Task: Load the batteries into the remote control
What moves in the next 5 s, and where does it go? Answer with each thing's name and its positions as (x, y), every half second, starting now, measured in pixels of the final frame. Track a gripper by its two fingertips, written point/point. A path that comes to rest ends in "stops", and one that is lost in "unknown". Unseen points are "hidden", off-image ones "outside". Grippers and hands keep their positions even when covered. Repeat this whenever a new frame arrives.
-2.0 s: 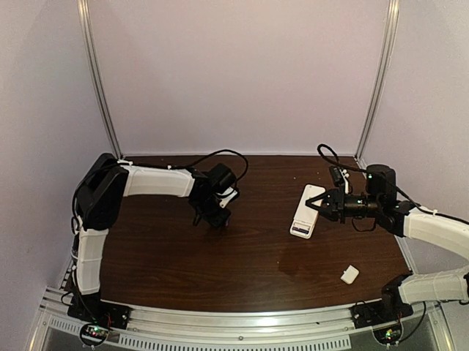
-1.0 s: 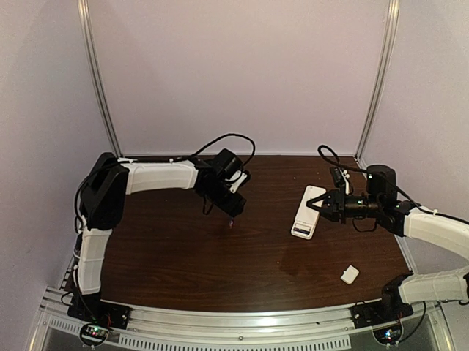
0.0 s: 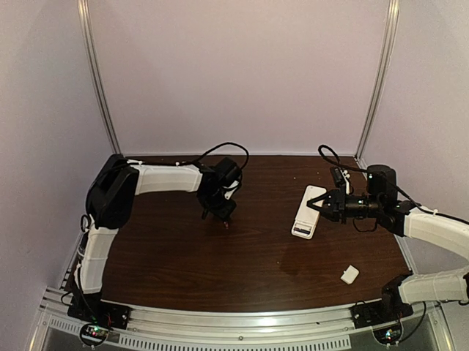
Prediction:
purple battery: (226, 224) (216, 232) (205, 241) (195, 255) (185, 268) (170, 284) (159, 298) hidden hidden hidden hidden
robot's left gripper: (216, 209)/(227, 217) (204, 216)/(213, 222) (192, 209)/(205, 222) (187, 239)/(188, 258) (188, 250)/(187, 268) (187, 254)/(184, 273) (164, 275)/(157, 297) (156, 292)/(144, 314) (154, 291)/(147, 304) (162, 297)/(162, 299) (199, 282)/(199, 284)

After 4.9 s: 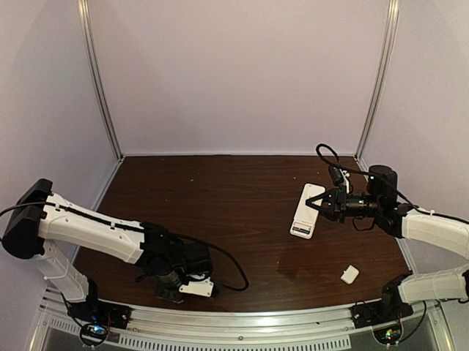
white remote control: (308, 211) (314, 210) (319, 209) (318, 211) (313, 215) (300, 224) (287, 232) (283, 234) (282, 235) (281, 236) (283, 225)
purple battery: hidden hidden hidden (233, 247) (245, 226) (261, 237) (276, 248) hidden hidden hidden (274, 235)
robot's left gripper: (181, 290)/(180, 292) (227, 256)/(227, 258) (228, 251)/(228, 262) (225, 256)/(225, 258) (244, 219)/(245, 222) (260, 239)/(259, 243) (264, 241)/(264, 245) (265, 245)/(265, 248) (266, 248)/(266, 251) (267, 243)/(265, 255) (254, 202)/(260, 241)
robot's right gripper: (307, 202)/(307, 204) (316, 200)/(316, 202) (319, 201)/(319, 203) (318, 201)/(319, 204) (311, 208)/(311, 211) (294, 217)/(294, 220) (285, 223)/(286, 225) (280, 225)/(280, 227) (278, 226)/(279, 228) (277, 227)/(278, 229) (281, 218)/(281, 220)

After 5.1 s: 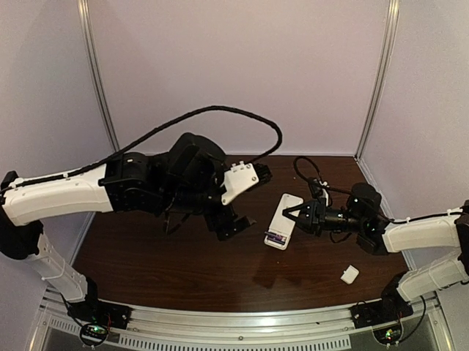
white remote control: (284, 222) (285, 219) (285, 218) (285, 217) (286, 216) (286, 216) (286, 216) (286, 217) (287, 218) (287, 217) (289, 211)
purple battery: (274, 235) (276, 233) (277, 232) (276, 230) (277, 229) (277, 229) (277, 229) (277, 230) (279, 232) (279, 231) (282, 227)
robot's left gripper: (239, 186)/(254, 223) (230, 191)/(256, 216) (245, 200)/(270, 227) (238, 194)/(264, 220) (240, 200)/(258, 216) (250, 206)/(259, 215) (262, 215)/(265, 219) (268, 221)/(269, 221) (273, 224)/(273, 224) (259, 210)/(265, 217) (234, 199)/(247, 213)
robot's right gripper: (284, 212)/(284, 215) (286, 209)/(286, 212) (286, 209)/(286, 212) (286, 208)/(286, 211) (287, 206)/(287, 209) (287, 206)/(287, 209) (287, 206)/(286, 209) (287, 206)/(286, 209) (287, 209)/(287, 212) (287, 208)/(287, 211) (290, 198)/(289, 200)

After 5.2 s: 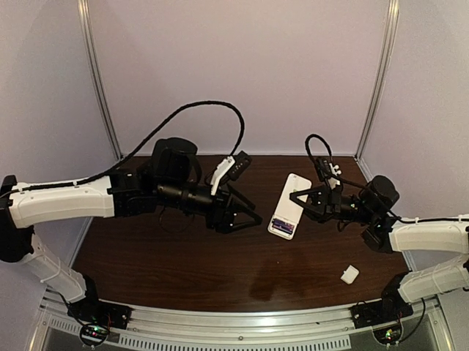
robot's left gripper: (254, 208)/(261, 221) (270, 219)/(271, 227) (273, 220)/(274, 225) (275, 219)/(275, 222) (275, 221)/(276, 223) (274, 222)/(275, 226) (274, 222)/(276, 225) (272, 219)/(275, 222) (267, 221)/(275, 228) (273, 228)/(281, 233) (269, 226)/(281, 230)
robot's right gripper: (291, 195)/(289, 197) (293, 192)/(291, 194) (293, 193)/(290, 195) (292, 194)/(289, 196) (292, 195)/(289, 196) (290, 197)/(288, 198) (290, 197)/(287, 198) (288, 197)/(286, 199) stops

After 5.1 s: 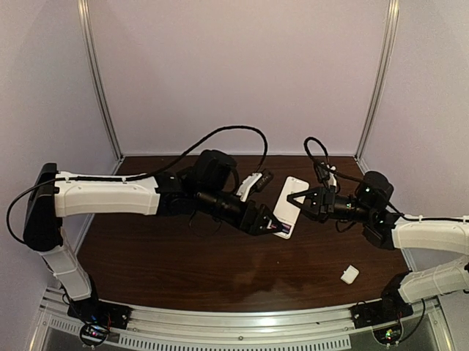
white remote control: (290, 208) (329, 195) (355, 189) (360, 188) stops
purple battery: (281, 226) (320, 208) (345, 198) (349, 197) stops
white battery cover: (350, 275) (350, 275) (350, 275) (350, 275) (349, 276) (346, 276) (326, 270) (284, 285) (272, 284) (267, 279) (267, 279)
robot's left gripper: (267, 223)/(281, 228) (269, 209)/(287, 223) (331, 254)/(340, 271) (341, 269)/(343, 286) (347, 278)/(346, 291) (345, 280)/(345, 286) (327, 275)/(327, 277) (275, 293)/(274, 294) (259, 270)/(261, 273) (255, 265)/(259, 274) (264, 294)/(266, 302)
robot's right gripper: (288, 197)/(288, 199) (332, 184)/(333, 187) (357, 182)/(357, 185) (363, 180)/(363, 183) stops

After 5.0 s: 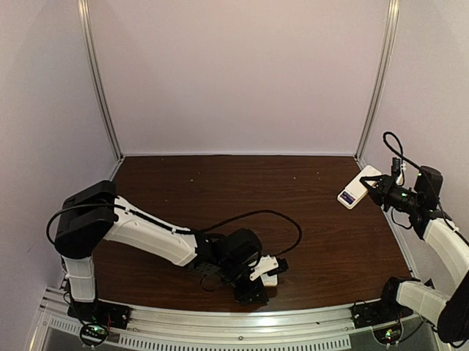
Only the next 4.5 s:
white remote control: (359, 187) (359, 188) (358, 188) (356, 190) (353, 195) (337, 199) (322, 201) (312, 202) (306, 203) (304, 204)
purple battery: (348, 197) (348, 197) (347, 197) (346, 200) (342, 205) (327, 210) (311, 213) hidden hidden hidden
white battery cover: (267, 279) (268, 272) (268, 265) (268, 264) (268, 263) (250, 265) (240, 266) stops
robot's left gripper: (264, 294)/(266, 302) (254, 262)/(260, 271) (251, 254)/(262, 278) (260, 256)/(273, 276) (261, 257)/(271, 270) (240, 258)/(248, 273) (234, 237)/(247, 264) (282, 205)/(307, 230) (288, 200)/(310, 219) (289, 201)/(308, 215)
robot's right gripper: (361, 179)/(361, 182) (360, 180)/(361, 182) (360, 180)/(361, 183) (359, 181)/(360, 183) (354, 187)/(354, 190) (337, 191)/(338, 193) (323, 192)/(324, 195) (311, 193)/(312, 196) (305, 195)/(306, 198) (302, 197)/(303, 199)

